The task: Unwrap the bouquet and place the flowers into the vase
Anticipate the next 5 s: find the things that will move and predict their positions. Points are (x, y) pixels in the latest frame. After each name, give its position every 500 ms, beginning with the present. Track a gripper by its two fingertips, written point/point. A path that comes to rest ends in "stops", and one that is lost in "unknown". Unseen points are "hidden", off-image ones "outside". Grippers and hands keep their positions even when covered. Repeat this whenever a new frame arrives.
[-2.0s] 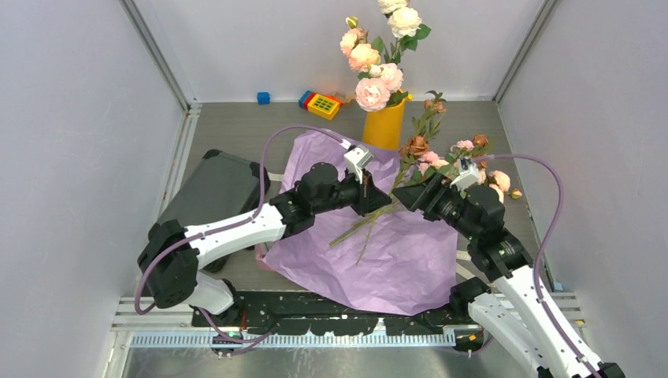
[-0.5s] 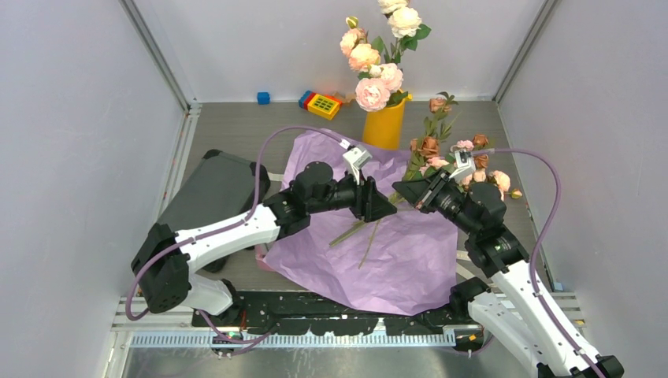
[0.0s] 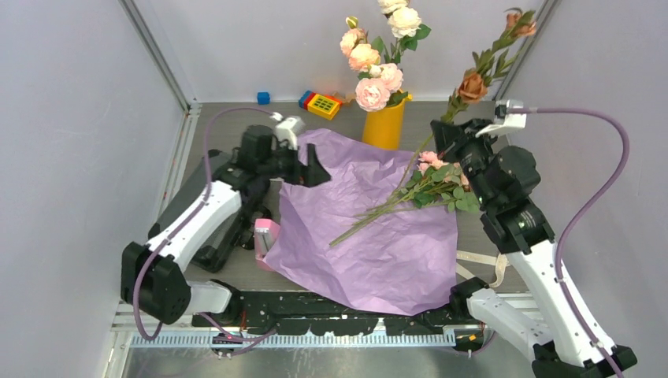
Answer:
brown rose stem: (472, 84) (456, 39) (450, 32) (439, 31) (425, 37) (410, 51) (410, 55) (409, 67) (409, 73) stops
robot's left gripper: (311, 172)/(331, 177) (263, 170)/(290, 176) stops
robot's right gripper: (434, 121)/(434, 121) (436, 58)/(436, 58) (440, 34)/(440, 34) (430, 35)/(430, 35) (414, 54)/(414, 54) (399, 80)/(399, 80) (394, 86)/(399, 86) (397, 90)/(414, 91) (428, 111)/(449, 118) (431, 169)/(443, 178) (437, 189)/(443, 196)

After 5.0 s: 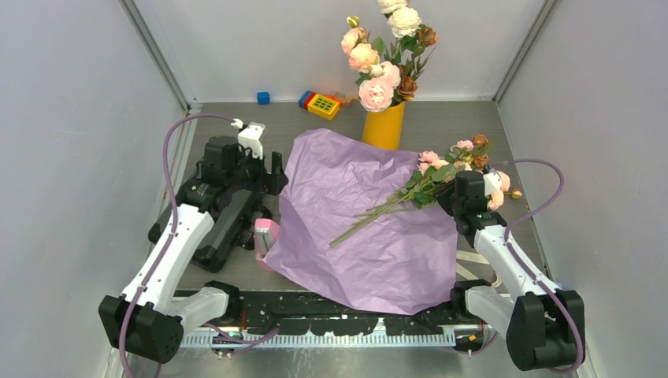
peach rose stem: (445, 190) (445, 190) (445, 190) (445, 190) (445, 190) (445, 188) (448, 182) (464, 153) (494, 91) (494, 37) (468, 25)
robot's right gripper: (437, 190)/(443, 197) (440, 183)/(443, 187) (439, 187)/(442, 191) (439, 177)/(443, 181) (436, 176)/(440, 180) (436, 175)/(437, 177) (449, 164)/(450, 165) (470, 149)/(471, 149) (511, 84)/(512, 84) (525, 6)/(527, 6) outside

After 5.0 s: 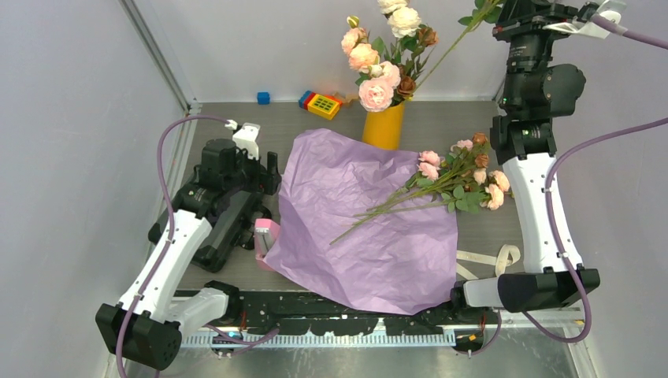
peach rose stem: (470, 25) (449, 23) (438, 25) (432, 26) (428, 30) (423, 40) (416, 51) (410, 63) (406, 75) (405, 77) (406, 81)
robot's right gripper: outside outside outside outside (434, 11)/(435, 10) (418, 29)/(420, 29) (409, 52)/(410, 52) (404, 67)/(405, 67) (398, 79)/(399, 79) (394, 87)/(399, 87) (395, 98)/(411, 97)

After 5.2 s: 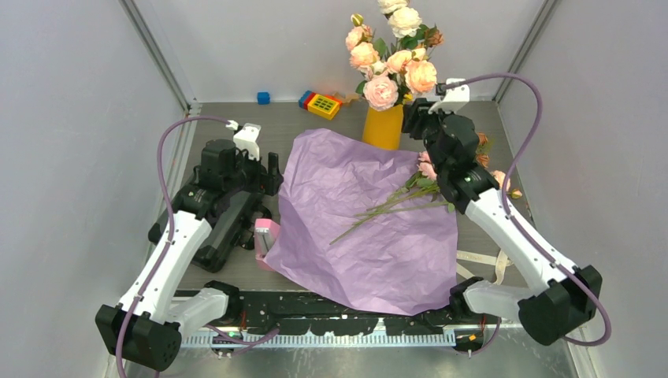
peach rose stem with yellow bud: (461, 198) (461, 198) (461, 198) (461, 198) (464, 198) (471, 196) (478, 195) (498, 166) (531, 113) (558, 63) (535, 47)
robot's right gripper: (405, 106)/(423, 106) (432, 142)/(447, 147) (449, 185)/(457, 195) (456, 200)/(460, 213) (455, 197)/(458, 208) (456, 197)/(458, 202) (469, 192)/(469, 193) (488, 186)/(489, 187) (510, 136)/(510, 137) (532, 71)/(533, 72) (496, 31)/(497, 31)

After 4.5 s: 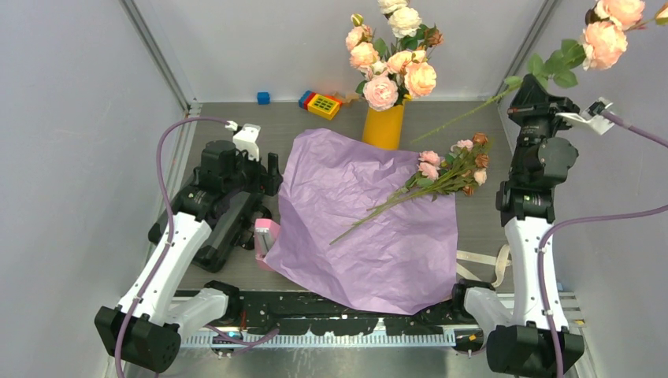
peach rose stem with yellow bud: (561, 65) (537, 48) (513, 32) (497, 26) (487, 28) (476, 36) (464, 48) (453, 59) (444, 65) (438, 69) (436, 72)
robot's right gripper: (531, 76)/(532, 77) (499, 32)/(501, 33) (494, 26)/(496, 26) (502, 20)/(504, 21) (484, 23)/(486, 24) (458, 35)/(460, 36) (439, 62)/(440, 62) (430, 73)/(431, 74) (423, 78)/(425, 79) (414, 90)/(416, 90) (411, 93)/(415, 93)

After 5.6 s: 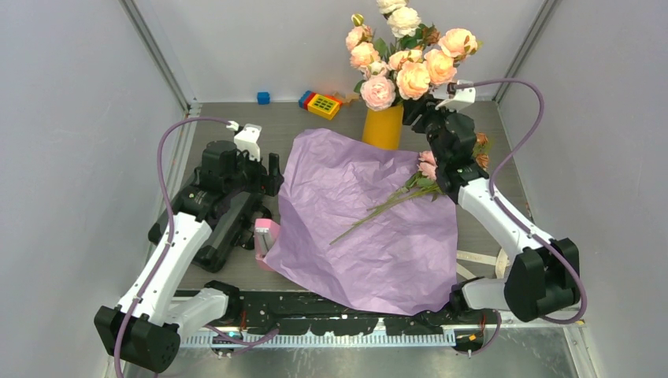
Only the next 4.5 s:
single pale pink rose stem: (430, 192) (430, 192) (430, 192) (430, 192) (430, 192) (430, 192) (434, 189) (440, 186) (445, 182) (469, 154)
robot's left gripper: (255, 171)/(283, 178) (255, 171)/(283, 178) (255, 171)/(283, 178) (255, 171)/(283, 178) (256, 171)/(284, 178) (257, 171)/(285, 179) (257, 171)/(285, 179) (257, 171)/(285, 179) (278, 179)/(303, 191) (275, 179)/(301, 191)
robot's right gripper: (406, 100)/(423, 102) (422, 121)/(442, 125) (434, 172)/(447, 183) (425, 192)/(432, 201) (418, 193)/(423, 199) (414, 193)/(416, 196) (413, 194)/(414, 196) (417, 189)/(417, 189) (429, 185)/(429, 185) (446, 163)/(446, 163)

